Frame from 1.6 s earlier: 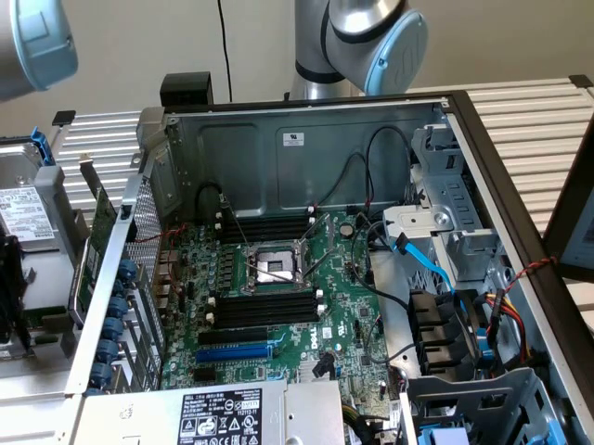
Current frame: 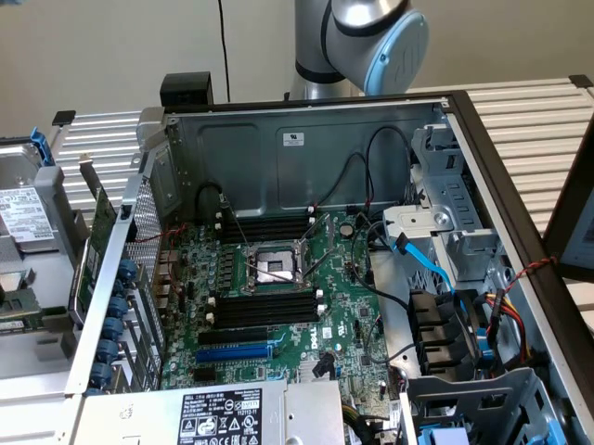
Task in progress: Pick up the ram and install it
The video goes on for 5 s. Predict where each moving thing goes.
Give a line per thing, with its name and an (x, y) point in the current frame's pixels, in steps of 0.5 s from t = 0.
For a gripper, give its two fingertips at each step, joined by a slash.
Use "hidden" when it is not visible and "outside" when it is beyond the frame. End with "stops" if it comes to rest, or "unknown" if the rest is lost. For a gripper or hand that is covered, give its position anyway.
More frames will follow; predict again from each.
green RAM stick: (0, 305) (0, 288) (0, 271) (0, 255) (0, 237) (0, 216) (0, 194) (5, 170) (19, 153) (42, 149) (66, 146)
black robot gripper: outside outside outside outside outside outside (11, 192)/(13, 185) (22, 173)/(24, 166) (38, 156)/(40, 149) (63, 150)/(65, 144) (88, 146)/(90, 140)

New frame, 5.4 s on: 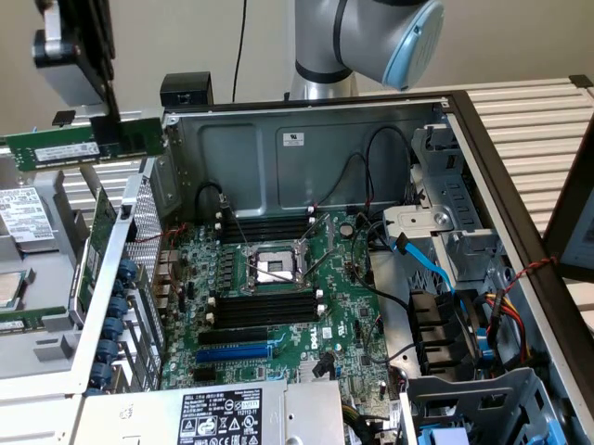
green RAM stick: (85, 144) (112, 142) (138, 140) (163, 138) (188, 136) (212, 134) (230, 133) (247, 133) (264, 132) (281, 132) (285, 138)
black robot gripper: (109, 144)/(110, 137) (135, 141)/(136, 135) (161, 140)/(162, 133) (186, 138)/(187, 132) (211, 137)/(212, 130) (234, 135)/(235, 128) (252, 134)/(252, 127) (269, 133)/(269, 127) (285, 132)/(285, 126) (302, 131)/(301, 125) (306, 138)/(305, 132)

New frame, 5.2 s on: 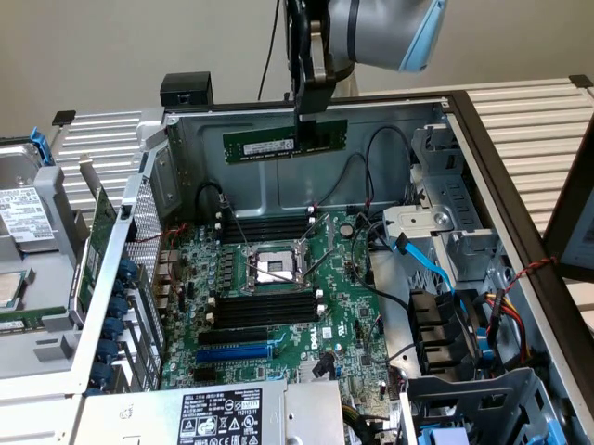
green RAM stick: (286, 141) (283, 146) (279, 151) (273, 156) (271, 162) (270, 167) (269, 173) (267, 179) (261, 184) stops
black robot gripper: (306, 141)/(305, 135) (304, 146)/(303, 140) (300, 151)/(299, 145) (295, 156)/(294, 150) (292, 163)/(291, 157) (290, 168)/(290, 163) (289, 174)/(288, 168) (287, 180)/(286, 174) (281, 185)/(280, 179) stops

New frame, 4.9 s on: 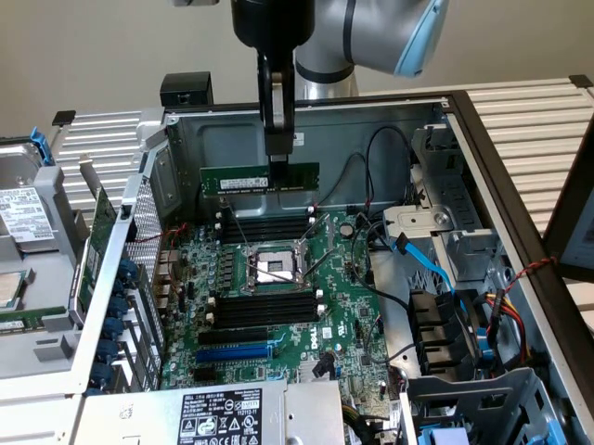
green RAM stick: (260, 179) (259, 196) (259, 213) (259, 226) (261, 235) (261, 243) (262, 252) (262, 260) (263, 266) (263, 268) (264, 271)
black robot gripper: (278, 179)/(278, 173) (277, 197)/(277, 191) (276, 214)/(276, 208) (277, 227)/(277, 222) (277, 236)/(277, 231) (278, 245)/(278, 240) (278, 254)/(278, 248) (278, 262)/(278, 256) (279, 268)/(279, 262) (279, 270)/(279, 265) (279, 273)/(279, 267)

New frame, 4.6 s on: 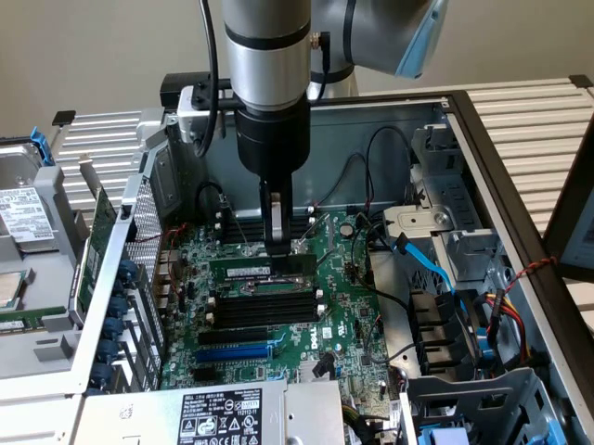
green RAM stick: (264, 269) (264, 271) (264, 275) (264, 280) (265, 284) (265, 287) (265, 290) (265, 292) (265, 294) stops
black robot gripper: (279, 271)/(279, 265) (279, 273)/(279, 267) (279, 277)/(279, 271) (279, 282)/(279, 276) (279, 286)/(279, 280) (280, 289)/(280, 283) (280, 292)/(280, 286) (280, 294)/(280, 288) (280, 296)/(280, 290) stops

